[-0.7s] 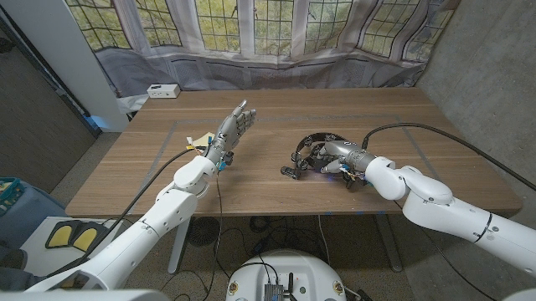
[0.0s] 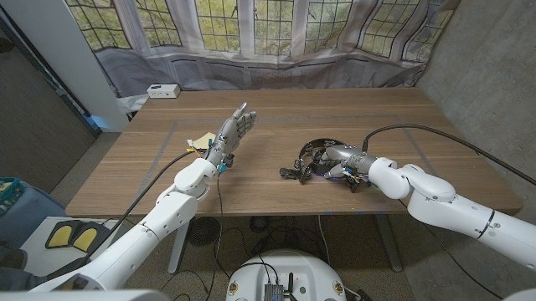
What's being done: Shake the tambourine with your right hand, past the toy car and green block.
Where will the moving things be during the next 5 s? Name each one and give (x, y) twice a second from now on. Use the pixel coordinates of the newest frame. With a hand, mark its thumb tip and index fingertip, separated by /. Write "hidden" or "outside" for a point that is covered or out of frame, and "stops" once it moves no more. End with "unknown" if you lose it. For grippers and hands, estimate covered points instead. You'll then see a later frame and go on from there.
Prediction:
right robot hand: (325, 176)/(321, 162) (323, 176)/(320, 163) (322, 176)/(319, 163) (321, 176)/(318, 163) (320, 177)/(317, 163) (320, 180)/(317, 164) (322, 181)/(317, 165) (322, 177)/(315, 161) (319, 172)/(312, 156) (315, 165)/(310, 144) (311, 158)/(309, 133)

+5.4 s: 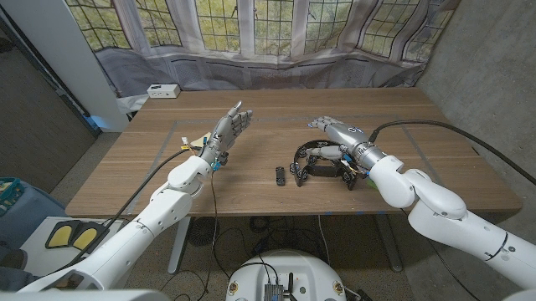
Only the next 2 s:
right robot hand: (307, 151)/(308, 125) (308, 138)/(315, 110) (312, 127)/(323, 103) (323, 116)/(334, 99) (332, 105)/(338, 96)

